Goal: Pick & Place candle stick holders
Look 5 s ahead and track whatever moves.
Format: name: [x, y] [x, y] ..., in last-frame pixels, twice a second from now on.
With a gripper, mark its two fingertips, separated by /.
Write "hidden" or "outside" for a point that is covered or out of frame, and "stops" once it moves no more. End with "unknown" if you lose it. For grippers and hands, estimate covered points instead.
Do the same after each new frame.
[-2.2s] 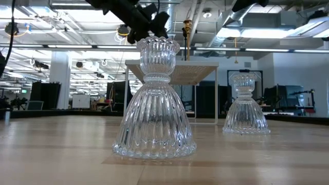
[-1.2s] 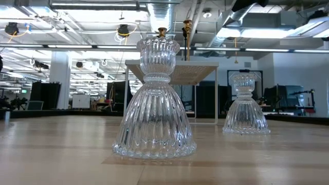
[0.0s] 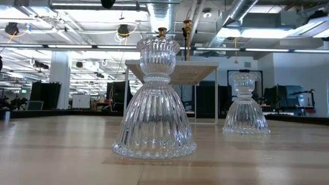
robot's right gripper: outside outside outside outside outside outside outside [234, 38]/[234, 38] [249, 84]/[249, 84] [252, 87]/[252, 87] [277, 86]/[276, 86]

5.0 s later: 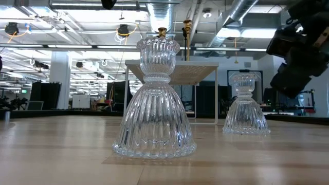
ribbed clear glass candlestick holder: [245, 104] [245, 104] [245, 104] [245, 104] [248, 99] [246, 81] [218, 44] [199, 31] [193, 35] [190, 41] [187, 46]
robot's right gripper: [277, 86]/[276, 86] [269, 86]/[257, 93] [261, 86]/[243, 100] [247, 93]/[228, 106] [228, 99]/[222, 106] [224, 71]/[220, 80] [197, 26]/[196, 34] [181, 21]/[182, 27] [182, 34]/[184, 38] [172, 49]/[175, 52] [172, 50]/[175, 54]

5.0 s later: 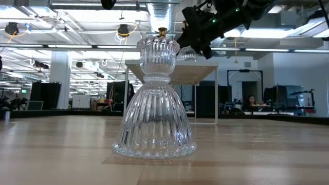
ribbed clear glass candlestick holder: [187, 46] [188, 47] [193, 47] [199, 47] [200, 48] [200, 48] [200, 48] [200, 48] [198, 48] [194, 50] [190, 50]
robot's right gripper: [172, 50]/[175, 54] [173, 51]/[175, 55] [174, 53]/[177, 57] [182, 47]/[187, 53] [178, 39]/[183, 46] [181, 18]/[185, 26] [210, 24]/[210, 25] [210, 51]/[210, 51] [202, 47]/[202, 47] [197, 45]/[197, 45] [204, 40]/[204, 40]

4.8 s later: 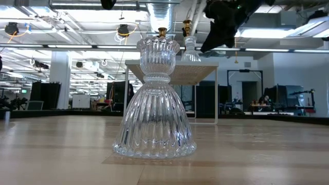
robot's left gripper: outside outside outside [112, 12]/[112, 12] [90, 41]/[89, 41] [63, 30]/[62, 30] [86, 52]/[79, 47] [97, 63]/[67, 46] [130, 67]/[93, 42] [145, 64]/[90, 26] [177, 47]/[137, 1]
robot's right gripper: [201, 51]/[201, 51] [214, 14]/[214, 14] outside outside outside [216, 1]/[216, 1] [216, 3]/[216, 3] stops

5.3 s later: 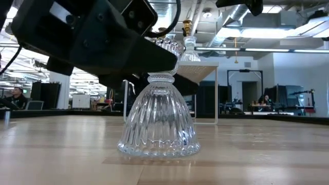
ribbed clear glass candlestick holder: [160, 98] [165, 93] [165, 83] [153, 16] [143, 8] [149, 23] [157, 40] [163, 47] stops
robot's left gripper: [189, 57]/[152, 9] [188, 46]/[169, 14] [190, 43]/[182, 19] outside outside [163, 20]/[166, 14] [169, 39]/[172, 35] [169, 45]/[173, 41] [167, 48]/[174, 40] [167, 48]/[175, 40] [163, 48]/[172, 38]
robot's right gripper: [217, 5]/[217, 5] [219, 4]/[219, 4] [221, 7]/[221, 7] [223, 11]/[223, 11] [223, 11]/[223, 11] [223, 13]/[223, 13] [224, 16]/[224, 16] stops

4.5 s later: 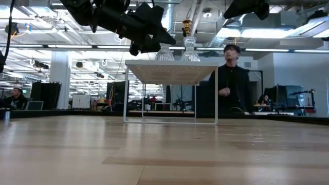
robot's left gripper: [167, 48]/[175, 40] [164, 48]/[173, 38] [150, 17]/outside outside outside outside outside outside stops
robot's right gripper: [225, 17]/[225, 17] [225, 18]/[225, 18] [229, 22]/[229, 22] [227, 8]/[227, 8] outside outside outside outside outside [272, 12]/[272, 12] [269, 35]/[269, 35]

